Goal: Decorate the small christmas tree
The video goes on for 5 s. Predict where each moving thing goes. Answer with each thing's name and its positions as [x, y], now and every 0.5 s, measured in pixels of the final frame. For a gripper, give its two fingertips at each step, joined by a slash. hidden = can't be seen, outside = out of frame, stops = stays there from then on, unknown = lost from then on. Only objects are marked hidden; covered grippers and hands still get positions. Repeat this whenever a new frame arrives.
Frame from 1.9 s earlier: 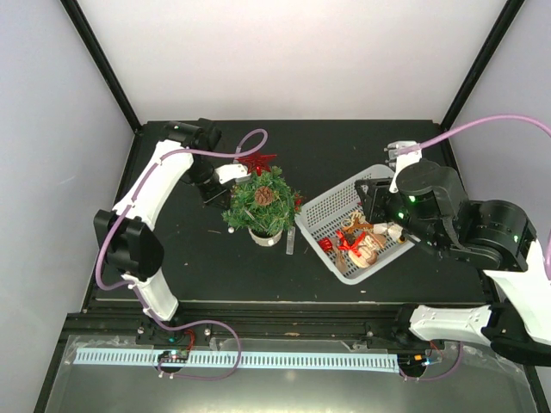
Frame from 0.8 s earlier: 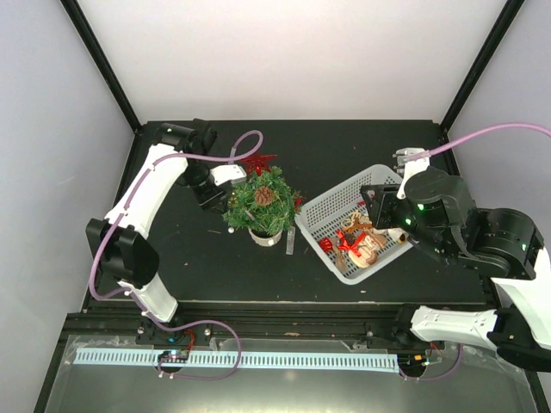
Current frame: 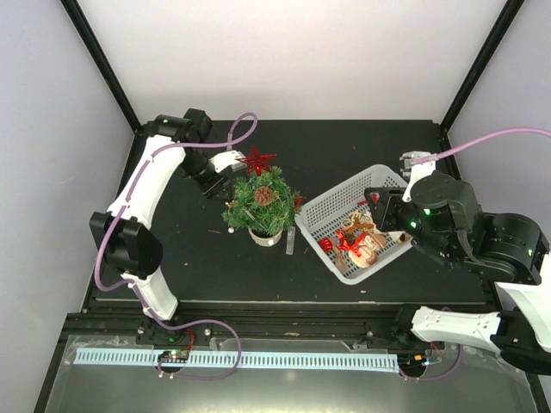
gold berry sprig: [230, 206] [228, 211] [226, 216] [225, 219] [225, 219] [225, 219] [225, 219] [226, 218] stops
robot's left gripper: [226, 193]/[232, 201] [225, 191]/[231, 200] [214, 187]/[222, 196] [204, 207]/[211, 215] [195, 233]/[200, 240] [207, 226]/[210, 231] [211, 231]/[213, 233] [220, 231]/[220, 231] [222, 225]/[222, 225] [222, 222]/[225, 225] [218, 219]/[224, 227]
robot's right gripper: [366, 190]/[380, 191] [365, 190]/[379, 190] [361, 190]/[377, 190] [358, 190]/[375, 190] [357, 193]/[374, 193] [363, 195]/[380, 195] [364, 197]/[381, 198] [363, 197]/[380, 197] [360, 196]/[378, 197] [356, 195]/[374, 195] [355, 194]/[375, 194]

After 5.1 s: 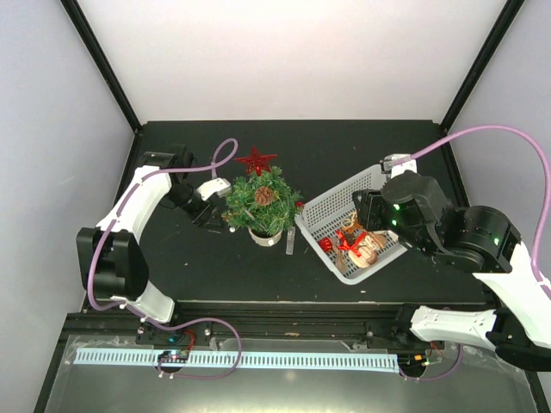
red berry sprig: [299, 206] [318, 222] [330, 231] [330, 231] [329, 230] [331, 229] [332, 227] stops
robot's left gripper: [216, 218]/[223, 227] [211, 215]/[220, 226] [199, 208]/[215, 226] [187, 196]/[207, 210] [193, 200]/[211, 210] [196, 193]/[213, 202] [198, 192]/[215, 200] [200, 194]/[217, 202] [202, 194]/[218, 202] [202, 193]/[219, 201] [205, 189]/[221, 199]
robot's right gripper: [354, 194]/[376, 194] [353, 194]/[378, 194] [342, 204]/[362, 205] [317, 222]/[333, 222] [322, 224]/[337, 225] [324, 227]/[338, 228] [327, 234]/[342, 234] [329, 228]/[335, 228] [342, 227]/[347, 227] [347, 204]/[351, 204] [338, 200]/[344, 200]

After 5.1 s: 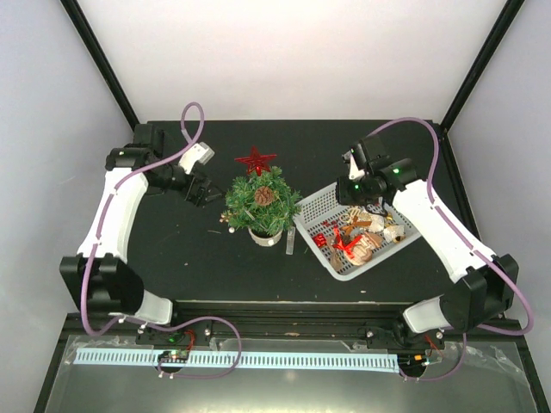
gold berry sprig: [226, 217] [226, 217] [226, 216] [226, 197] [228, 189] stops
clear battery box: [290, 241] [290, 241] [290, 241] [275, 245] [270, 243] [256, 245] [258, 245] [261, 245] stops
robot's left gripper: [209, 179]/[225, 195] [212, 189]/[228, 208] [215, 184]/[232, 202] [217, 166]/[236, 185] [222, 149]/[241, 168] [222, 145]/[241, 165] [209, 147]/[231, 168] [205, 182]/[226, 202] [189, 172]/[214, 190] [188, 173]/[209, 195] [200, 172]/[219, 193]
robot's right gripper: [337, 196]/[343, 197] [338, 207]/[345, 207] [339, 211]/[346, 212] [341, 217]/[348, 218] [342, 221]/[349, 222] [341, 221]/[351, 222] [340, 222]/[353, 224] [338, 225]/[352, 227] [338, 229]/[352, 231] [327, 244]/[339, 245] [323, 251]/[335, 254]

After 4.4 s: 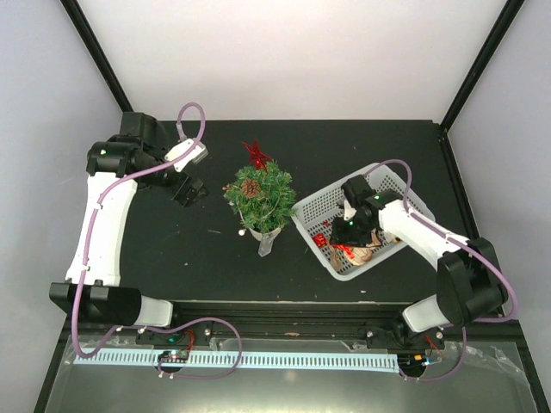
red berry sprig: [330, 224] [329, 224] [337, 220] [354, 220] [357, 220] [357, 219] [358, 219] [358, 219] [357, 221] [361, 212] [350, 185]
white plastic ornament basket: [362, 221] [362, 221] [372, 216] [390, 213] stops
robot's left gripper: [185, 171]/[208, 193] [200, 172]/[219, 192] [198, 172]/[217, 192] [200, 172]/[219, 191] [200, 176]/[219, 194] [199, 176]/[218, 194] [198, 176]/[218, 195] [198, 179]/[217, 198] stops
robot's right gripper: [330, 242]/[343, 244] [323, 252]/[335, 255] [341, 236]/[354, 242] [365, 230]/[378, 237] [360, 212]/[373, 220] [355, 213]/[366, 219] [355, 214]/[362, 217] [356, 217]/[362, 220] [359, 219]/[360, 220] [367, 206]/[367, 206] [363, 186]/[364, 186]

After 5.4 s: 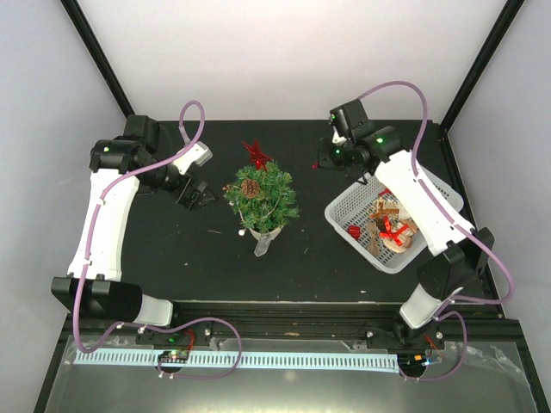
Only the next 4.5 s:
red berry sprig: [318, 166] [302, 190] [293, 200] [289, 203] stops
robot's left gripper: [198, 180]/[218, 199] [198, 183]/[218, 201] [198, 186]/[218, 204] [198, 188]/[218, 205] [199, 189]/[218, 207] [199, 190]/[218, 208] [195, 189]/[215, 208] [188, 188]/[209, 213] [196, 192]/[213, 222] [196, 193]/[213, 223]
robot's right gripper: [324, 159]/[325, 159] [307, 183]/[309, 183] [296, 194]/[297, 194] [287, 205]/[288, 205] [284, 204]/[287, 204] [287, 198]/[296, 198] [301, 188]/[327, 189] [319, 174]/[354, 171] [332, 177]/[368, 172] [332, 183]/[366, 177]

